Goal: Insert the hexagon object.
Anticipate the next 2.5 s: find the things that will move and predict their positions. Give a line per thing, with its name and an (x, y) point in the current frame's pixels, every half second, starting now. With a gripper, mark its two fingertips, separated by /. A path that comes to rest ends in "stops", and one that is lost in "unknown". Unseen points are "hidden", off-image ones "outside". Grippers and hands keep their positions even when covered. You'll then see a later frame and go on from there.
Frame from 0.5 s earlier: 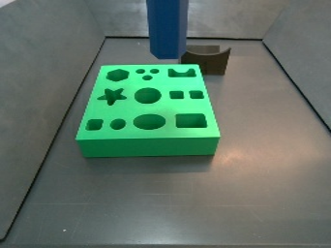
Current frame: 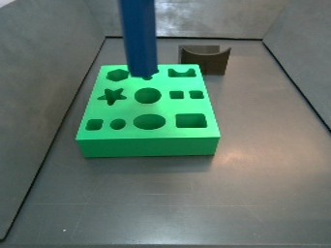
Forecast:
blue hexagonal peg: (138, 26) (140, 32) (115, 34) (112, 37) (115, 37) (100, 41)
green block with shaped holes: (148, 109) (148, 109) (148, 109) (148, 109) (148, 109) (141, 107)
gripper: outside (147, 3)/(125, 4) (121, 14)/(103, 12) (118, 21)/(100, 19) (121, 21)/(104, 20) (105, 29)/(89, 26)

